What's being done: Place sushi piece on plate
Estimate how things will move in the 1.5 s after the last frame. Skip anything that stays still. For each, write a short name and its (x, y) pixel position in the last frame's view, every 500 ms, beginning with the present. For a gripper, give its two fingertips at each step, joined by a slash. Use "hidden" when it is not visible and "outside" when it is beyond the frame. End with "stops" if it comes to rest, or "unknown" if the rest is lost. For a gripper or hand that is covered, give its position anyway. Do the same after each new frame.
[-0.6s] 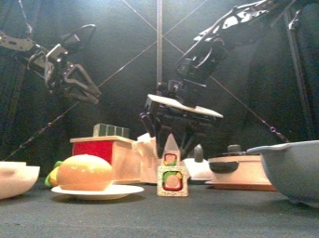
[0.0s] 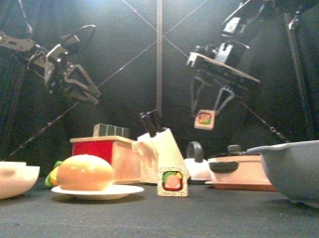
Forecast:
toy sushi piece: (204, 120) (250, 122) hidden hidden
right gripper: (194, 116)/(216, 119) (238, 118)/(260, 119) (274, 152)/(292, 153) (279, 166)/(299, 167)

